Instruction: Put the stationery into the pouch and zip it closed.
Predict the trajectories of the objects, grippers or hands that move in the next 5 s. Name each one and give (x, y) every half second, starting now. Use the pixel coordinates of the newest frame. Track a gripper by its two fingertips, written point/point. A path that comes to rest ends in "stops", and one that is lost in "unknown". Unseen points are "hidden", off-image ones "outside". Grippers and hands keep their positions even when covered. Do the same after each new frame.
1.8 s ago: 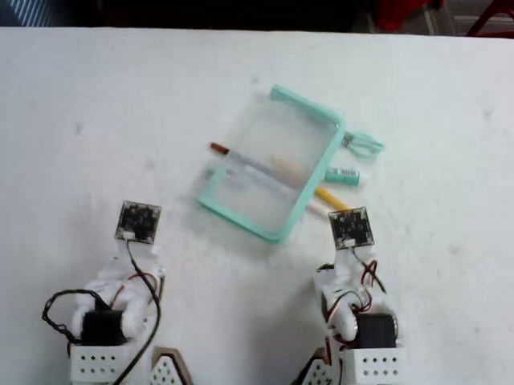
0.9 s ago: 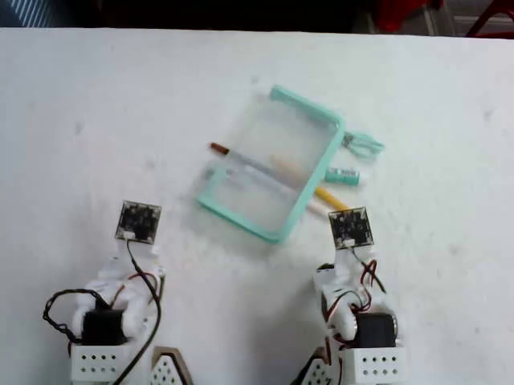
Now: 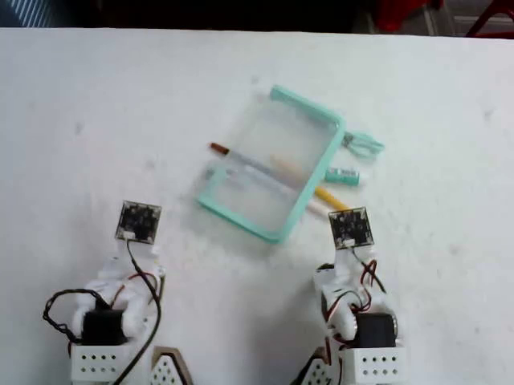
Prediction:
right gripper: (333, 261)/(339, 260) (333, 261)/(339, 260) (333, 261)/(339, 260) (333, 261)/(339, 260) (332, 243)/(338, 242) (332, 220)/(338, 220) (329, 218)/(335, 217) (323, 246)/(329, 245) (362, 252)/(369, 253) stops

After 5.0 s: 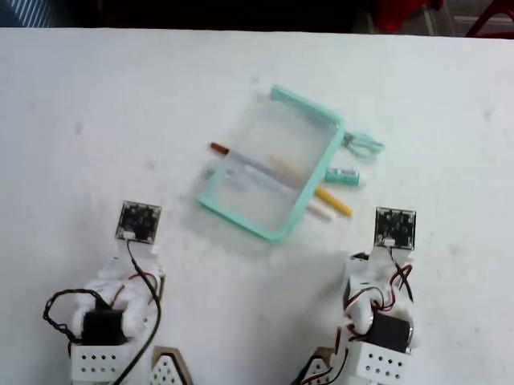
left gripper: (145, 258)/(150, 260) (145, 258)/(150, 260) (141, 239)/(147, 241) (140, 209)/(163, 219) (151, 206)/(171, 215) (151, 206)/(167, 212) (137, 204)/(151, 206) (135, 205)/(142, 206) (145, 208)/(153, 209) (156, 212)/(165, 214) (165, 217)/(173, 220)
right gripper: (362, 252)/(369, 253) (365, 254)/(371, 255) (381, 216)/(388, 217) (335, 196)/(350, 192) (319, 197)/(330, 194) (317, 200)/(324, 199) (324, 199)/(330, 199) (330, 199)/(337, 199) (339, 187)/(346, 186) (352, 163)/(360, 162) (361, 130)/(370, 129)

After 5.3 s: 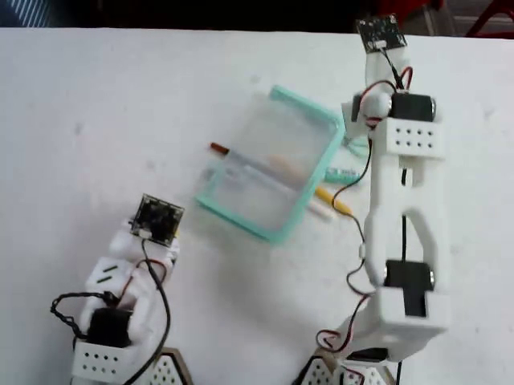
translucent pouch with teal zipper: (271, 163) (271, 163) (262, 173) (252, 183) (250, 187) (244, 191) (234, 200) (231, 203) (230, 187) (215, 166) (201, 171)
left gripper: (165, 217)/(173, 220) (169, 218)/(178, 222) (169, 218)/(178, 222) (169, 218)/(178, 222) (169, 218)/(178, 222) (169, 218)/(178, 222) (169, 218)/(178, 222) (169, 218)/(178, 222) (169, 218)/(178, 222) (169, 218)/(178, 222) (148, 217)/(174, 224)
right gripper: (353, 118)/(365, 117) (341, 115)/(357, 116) (329, 123)/(347, 124) (318, 131)/(337, 131) (326, 124)/(349, 123) (309, 140)/(331, 130) (300, 154)/(315, 143) (297, 153)/(306, 146) (288, 121)/(295, 116) (251, 88)/(257, 82) (220, 105)/(227, 99)

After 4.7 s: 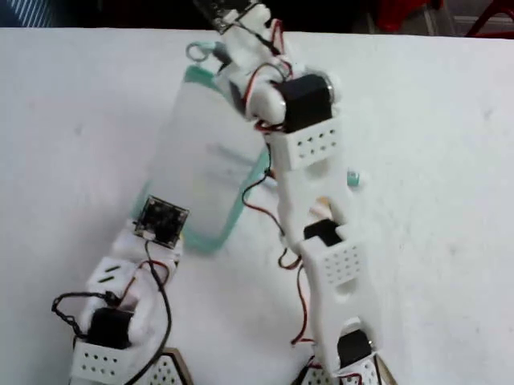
translucent pouch with teal zipper: (205, 159) (199, 178) (193, 198) (195, 223) (202, 241) (206, 251) (205, 248) (202, 241) (200, 230) (199, 219) (197, 210)
left gripper: (169, 218)/(178, 222) (133, 216)/(171, 226) (96, 213)/(165, 229) (121, 214)/(183, 249) (160, 225)/(210, 273) (183, 235)/(223, 288) (192, 232)/(224, 284) (197, 227)/(223, 275) (191, 221)/(223, 257) (186, 215)/(223, 239) (181, 210)/(221, 223)
right gripper: (230, 78)/(236, 72) (214, 122)/(221, 117) (198, 167)/(206, 162) (221, 197)/(227, 191) (239, 227)/(247, 221) (244, 235)/(253, 228) (240, 232)/(248, 225) (234, 225)/(242, 218) (227, 205)/(235, 199) (221, 185)/(228, 179) (216, 167)/(224, 161)

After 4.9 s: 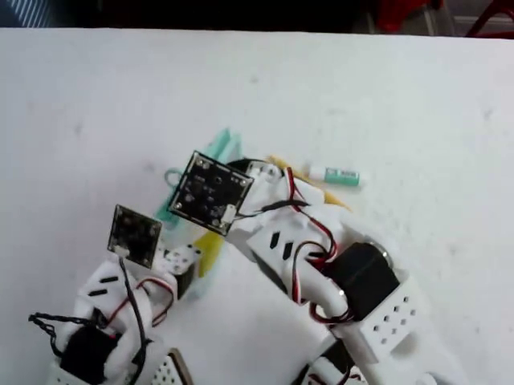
translucent pouch with teal zipper: (198, 210) (197, 211) (196, 211) (196, 212) (196, 211) (196, 210) (196, 210) (196, 210) (198, 210) (198, 212) (179, 206)
left gripper: (181, 210)/(222, 225) (180, 208)/(213, 218) (179, 207)/(204, 211) (178, 205)/(196, 205) (178, 205)/(196, 205) (178, 205)/(196, 205) (178, 205)/(196, 205) (178, 205)/(196, 205) (179, 205)/(200, 207) (182, 210)/(208, 215) (166, 204)/(186, 207)
right gripper: (215, 169)/(222, 164) (221, 156)/(228, 151) (227, 143)/(234, 138) (233, 132)/(244, 123) (238, 129)/(269, 99) (243, 126)/(294, 75) (265, 136)/(330, 75) (301, 179)/(367, 119) (329, 207)/(399, 145) (340, 192)/(403, 137) (339, 184)/(387, 144)

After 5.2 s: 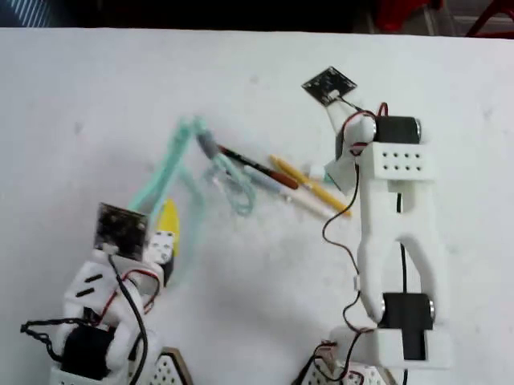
translucent pouch with teal zipper: (167, 201) (157, 197) (150, 195) (150, 195) (161, 195) (184, 200) (192, 204) (194, 204) (195, 204) (197, 205) (201, 209)
white pen: (289, 192) (289, 192) (289, 193) (289, 194) (292, 188) (302, 160) (312, 133) (300, 109) (253, 96) (182, 114) (180, 145)
left gripper: (154, 197)/(170, 198) (136, 194)/(153, 194) (125, 192)/(143, 191) (125, 192)/(143, 191) (140, 191)/(157, 190) (167, 195)/(184, 196) (176, 200)/(198, 203) (179, 203)/(212, 211) (182, 205)/(222, 218) (182, 205)/(221, 219) (182, 206)/(219, 222)
right gripper: (337, 186)/(381, 152) (307, 196)/(336, 172) (291, 203)/(309, 187) (294, 204)/(305, 195) (301, 200)/(308, 194) (309, 178)/(318, 171) (313, 154)/(325, 149) (297, 133)/(312, 127) (245, 120)/(263, 111) (176, 137)/(194, 128) (175, 162)/(191, 151)

